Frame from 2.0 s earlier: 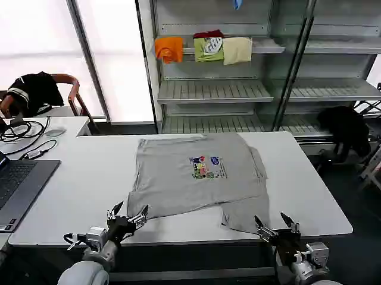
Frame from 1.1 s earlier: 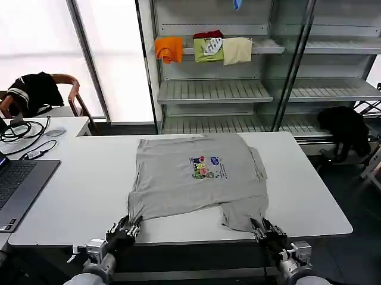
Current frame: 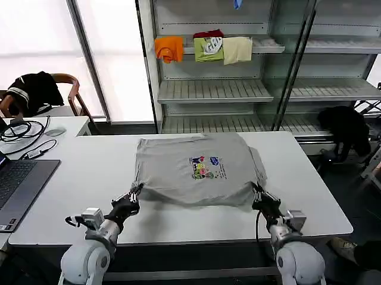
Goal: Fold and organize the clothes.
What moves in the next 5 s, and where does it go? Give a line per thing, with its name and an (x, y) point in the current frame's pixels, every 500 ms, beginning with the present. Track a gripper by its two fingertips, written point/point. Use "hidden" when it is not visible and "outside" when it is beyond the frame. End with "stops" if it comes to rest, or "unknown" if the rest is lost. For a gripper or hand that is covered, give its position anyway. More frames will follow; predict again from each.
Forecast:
gray printed shirt: (199, 170) (198, 162) (198, 162) (198, 162) (198, 162) (198, 162) (198, 162) (197, 163) (196, 172) (194, 181) (189, 189)
robot's left gripper: (140, 183)/(140, 183) (135, 168)/(136, 168) (136, 169)/(137, 168) (126, 167)/(144, 166) (125, 170)/(144, 169) (127, 177)/(146, 178) (136, 182)/(137, 182) (136, 186)/(136, 186) (133, 185)/(133, 185) (123, 195)/(123, 195) (106, 212)/(106, 212)
robot's right gripper: (252, 172)/(252, 172) (240, 150)/(240, 150) (232, 146)/(232, 146) (227, 136)/(244, 136) (237, 145)/(255, 144) (254, 169)/(272, 168) (261, 174)/(261, 174) (260, 174)/(260, 174) (262, 176)/(262, 176) (265, 190)/(265, 190) (257, 213)/(257, 213)

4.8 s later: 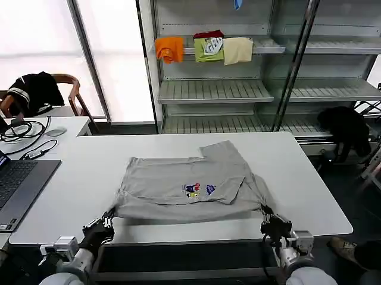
gray printed shirt: (193, 186) (182, 194) (182, 194) (182, 194) (182, 194) (182, 194) (179, 193) (177, 191) (176, 191) (174, 197) (173, 202)
robot's left gripper: (113, 207)/(113, 207) (85, 218)/(108, 214) (85, 205)/(108, 201) (109, 165)/(129, 165) (113, 157)/(130, 158) (119, 161)/(127, 162) (124, 164)/(124, 164) (124, 160)/(124, 160) (116, 154)/(116, 154) (112, 164)/(112, 164) (112, 179)/(112, 179)
robot's right gripper: (262, 205)/(262, 205) (244, 221)/(266, 219) (250, 198)/(273, 197) (231, 155)/(249, 154) (223, 146)/(240, 145) (224, 146)/(227, 145) (225, 150)/(225, 150) (221, 141)/(221, 141) (217, 143)/(217, 143) (226, 163)/(226, 163) (233, 179)/(233, 179)

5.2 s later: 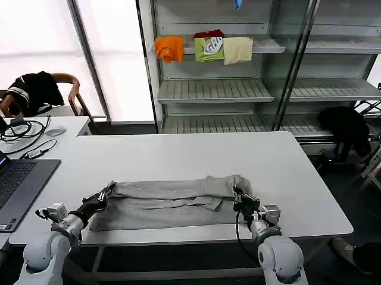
gray printed shirt: (173, 203) (173, 204) (173, 204) (173, 204) (176, 204) (149, 201) (142, 199) (135, 197) (131, 199) stops
robot's left gripper: (112, 183)/(113, 183) (102, 189)/(120, 190) (96, 196)/(116, 195) (110, 199)/(110, 199) (114, 198)/(114, 198) (91, 190)/(91, 190) (37, 156)/(37, 156) (104, 164)/(104, 164) (151, 176)/(151, 176) (158, 175)/(179, 183) (116, 171)/(138, 174)
robot's right gripper: (234, 184)/(234, 184) (234, 190)/(254, 188) (244, 164)/(266, 163) (245, 158)/(267, 157) (246, 159)/(268, 158) (248, 159)/(270, 158) (251, 163)/(272, 163) (259, 170)/(280, 170) (264, 173)/(285, 173) (260, 172)/(281, 173) (257, 174)/(277, 174)

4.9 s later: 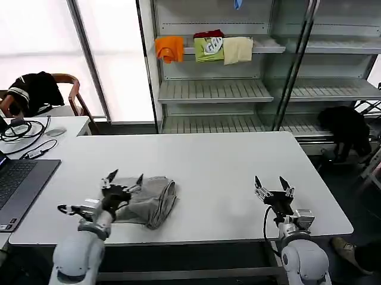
gray printed shirt: (132, 201) (132, 201) (133, 201) (129, 199) (95, 188) (55, 171) (90, 187) (132, 191) (159, 190) (165, 191) (165, 191)
robot's left gripper: (129, 168)/(151, 172) (96, 186)/(116, 186) (102, 193)/(105, 192) (108, 195)/(108, 195) (75, 179)/(75, 179) (32, 143)/(32, 143) (85, 170)/(85, 171) (153, 182)/(154, 182) (179, 172)/(199, 180) (164, 163)/(184, 167) (112, 168)/(134, 168)
robot's right gripper: (257, 174)/(278, 174) (255, 175)/(276, 175) (254, 176)/(275, 176) (256, 174)/(277, 174) (258, 176)/(279, 176) (256, 180)/(277, 180) (264, 186)/(285, 186) (269, 187)/(291, 188) (258, 182)/(279, 182) (212, 185)/(230, 185) (193, 194)/(193, 194)

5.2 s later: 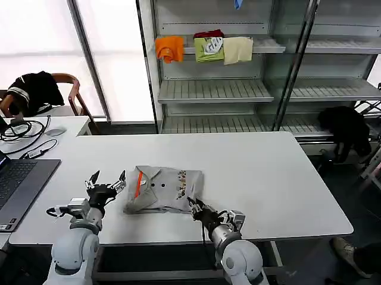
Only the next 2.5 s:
gray printed shirt: (165, 191) (177, 194) (196, 197) (199, 197) stops
robot's left gripper: (104, 169)/(126, 169) (93, 173)/(114, 172) (95, 175)/(117, 174) (92, 179)/(114, 179) (103, 187)/(124, 185) (109, 188)/(129, 187)
robot's right gripper: (192, 196)/(192, 196) (203, 193)/(203, 193) (224, 195)/(242, 197) (249, 199)/(270, 197) (278, 186)/(301, 183) (284, 182)/(308, 178)

